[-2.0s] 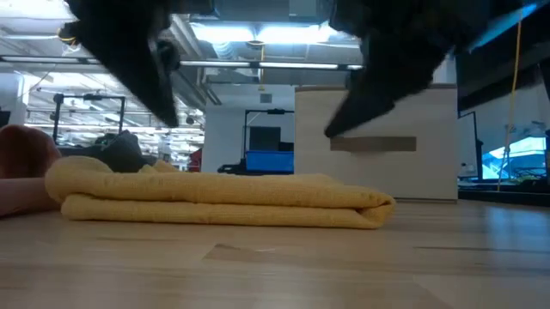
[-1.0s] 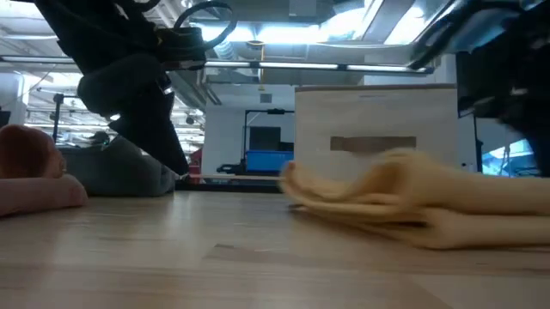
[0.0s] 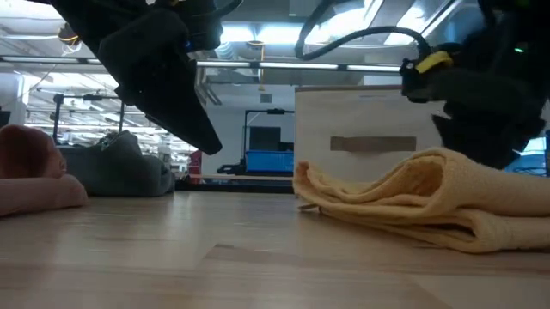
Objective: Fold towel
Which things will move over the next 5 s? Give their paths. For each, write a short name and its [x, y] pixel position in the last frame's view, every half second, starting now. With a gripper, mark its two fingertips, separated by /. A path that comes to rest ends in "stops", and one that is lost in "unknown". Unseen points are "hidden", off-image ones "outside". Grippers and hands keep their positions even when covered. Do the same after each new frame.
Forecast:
yellow towel: [451, 206] [511, 199] [503, 197] [510, 195] [507, 198] stops
gray waffle towel: [113, 168] [113, 168] [113, 168] [113, 168] [113, 168] [113, 168] [113, 170] [207, 126] [280, 143] [301, 159] [258, 154]
left gripper: [221, 149]/[212, 154] [221, 149]/[212, 154] [214, 150]/[205, 157] [216, 139]/[205, 146] [203, 93]/[188, 99] [133, 104]/[125, 102] [152, 158]/[130, 153] [200, 48]/[189, 49] [178, 82]/[146, 79] [154, 166]/[126, 166] [100, 154]/[87, 158]
right gripper: [464, 176]/[486, 182] [528, 197]/[546, 197] [516, 189]/[537, 193] [536, 163]/[544, 165] [495, 111]/[513, 105] [452, 104]/[470, 106] [436, 117]/[478, 115] [437, 111]/[481, 106] [437, 110]/[480, 104] [435, 110]/[478, 103] [440, 82]/[474, 79]

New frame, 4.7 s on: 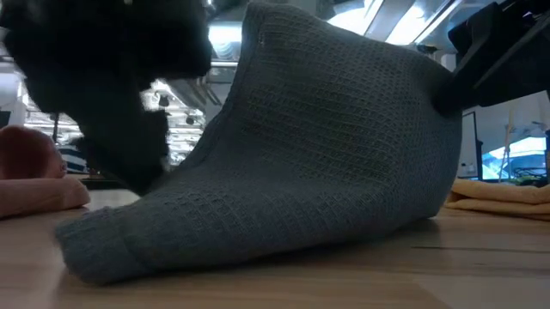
gray waffle towel: [301, 159] [230, 151] [181, 140] [165, 136] [187, 134] [227, 132] [267, 129] [265, 150] [253, 176] [248, 170] [242, 164]
left gripper: [159, 193]/[142, 197] [61, 129]/[50, 133] [19, 49]/[10, 53] [12, 8]/[3, 12] outside outside outside outside outside outside outside
right gripper: [435, 110]/[478, 103] [443, 64]/[471, 63] [359, 44]/[377, 47] [295, 109]/[307, 113] outside outside outside outside [237, 66]/[258, 65] [227, 54]/[242, 58] [217, 41]/[227, 51]

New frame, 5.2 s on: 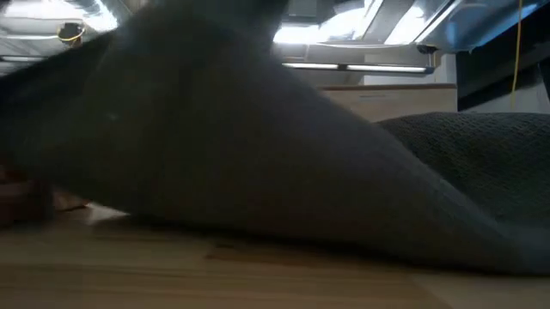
gray waffle towel: [245, 150] [374, 103] [275, 96] [327, 88] [284, 103] [255, 129] [286, 131] [317, 132] [364, 138] [403, 154] [412, 176]
left gripper: outside outside outside outside outside [103, 21]/[93, 24] outside outside outside outside [140, 179]/[131, 174]
right gripper: outside outside outside outside outside [483, 86]/[494, 88] [414, 52]/[426, 54] [346, 18]/[358, 19] [345, 20]/[358, 21] [427, 59]/[438, 61] [516, 99]/[524, 107]

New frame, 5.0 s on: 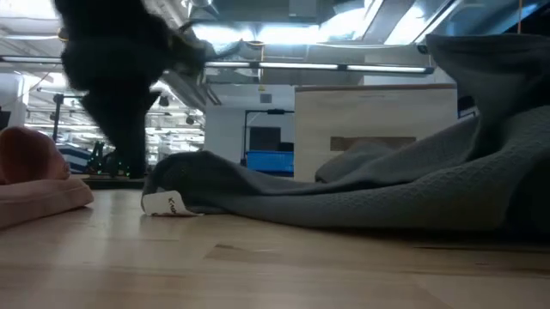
gray waffle towel: [412, 176] [412, 176] [412, 178] [412, 178] [412, 178] [400, 164] [368, 131] [337, 97] [314, 80] [305, 86] [312, 88]
left gripper: [140, 179]/[131, 174] [176, 208]/[163, 211] [199, 208]/[179, 210] [150, 157]/[130, 157] [166, 190]/[142, 196] [174, 212]/[152, 213] outside outside outside outside outside

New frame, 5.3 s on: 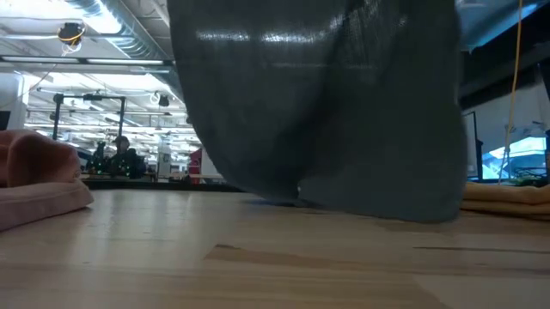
gray waffle towel: [327, 90] [335, 99] [302, 142] [274, 177] [271, 180] [271, 180] [271, 180] [282, 165] [327, 100] [324, 90] [322, 80]
right gripper: outside outside outside [511, 30]/[526, 40] [511, 30]/[541, 47] outside outside outside outside outside outside

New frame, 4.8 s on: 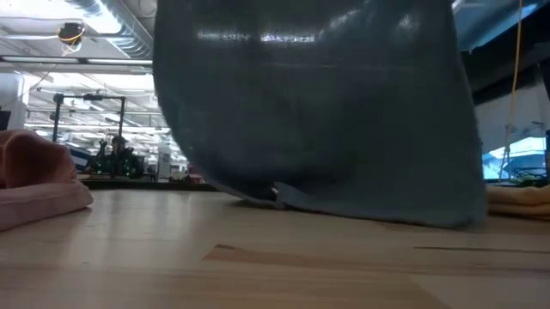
gray waffle towel: [322, 86] [322, 74] [314, 70] [300, 69] [280, 72] [265, 78] [271, 82] [263, 87] [266, 93] [259, 86] [252, 78]

